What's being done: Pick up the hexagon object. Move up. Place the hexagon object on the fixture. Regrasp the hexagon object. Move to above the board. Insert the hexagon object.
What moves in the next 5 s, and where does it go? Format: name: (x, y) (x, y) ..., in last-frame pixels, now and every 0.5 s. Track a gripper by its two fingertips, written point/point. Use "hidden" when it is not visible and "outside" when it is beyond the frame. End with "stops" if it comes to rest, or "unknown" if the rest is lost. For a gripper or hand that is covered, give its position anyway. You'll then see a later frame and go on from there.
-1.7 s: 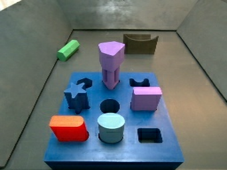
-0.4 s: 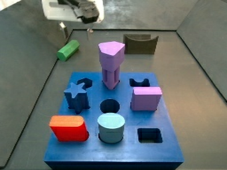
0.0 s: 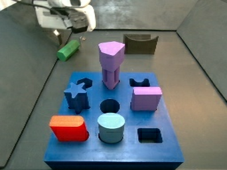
green hexagonal peg: (68, 50) (68, 50) (69, 51) (71, 53) (71, 52) (71, 47) (70, 42) (68, 33) (67, 22) (66, 12) (67, 4)
gripper: (82, 47)/(63, 45) (82, 48)/(63, 46) (88, 53)/(69, 51) (82, 53)/(73, 52) (82, 53)/(74, 52) (83, 50)/(74, 49) (81, 41)/(72, 41) (81, 34)/(72, 33) (79, 22)/(70, 22) (77, 9)/(67, 9) (80, 5)/(69, 5)

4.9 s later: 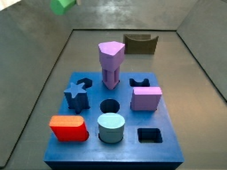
green hexagonal peg: (65, 4) (75, 5) (86, 5) (99, 3) (111, 0) (122, 0) (132, 0) (139, 0) (143, 3) (141, 22) (138, 36)
gripper: (78, 5)/(67, 5) (88, 6)/(76, 6) (98, 7)/(87, 7) (109, 6)/(98, 7) (118, 4)/(107, 4) (128, 2)/(118, 2) (137, 2)/(127, 2) (144, 2)/(134, 2) (146, 15)/(136, 15) (145, 32)/(136, 32) (150, 42)/(130, 42)

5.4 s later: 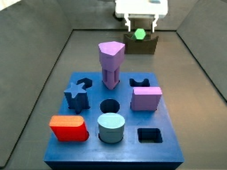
gripper: (152, 33)/(132, 33) (155, 17)/(134, 17) (161, 2)/(136, 0) (163, 2)/outside (161, 1)/outside outside outside outside outside (154, 8)/(131, 7) (151, 24)/(129, 23)

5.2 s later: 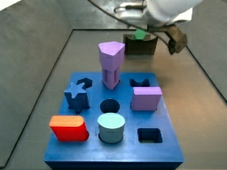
green hexagonal peg: (138, 36) (139, 36) (140, 36) (137, 26) (137, 11) (136, 2) hidden hidden hidden hidden hidden
gripper: (150, 29)/(129, 28) (149, 38)/(129, 38) (144, 38)/(135, 38) (143, 27)/(133, 27) (143, 12)/(131, 12) outside outside outside outside outside outside

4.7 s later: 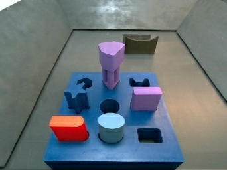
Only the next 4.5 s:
green hexagonal peg: hidden hidden (81, 18) (75, 40) (85, 54) (83, 60) (78, 62) (77, 64) (79, 65) (82, 64)
gripper: outside outside (89, 13)/(69, 11) (85, 40)/(68, 37) (96, 54)/(81, 50) (94, 58)/(79, 54) (87, 61)/(72, 57) (86, 64)/(71, 60) (88, 63)/(74, 59) (91, 64)/(78, 60)

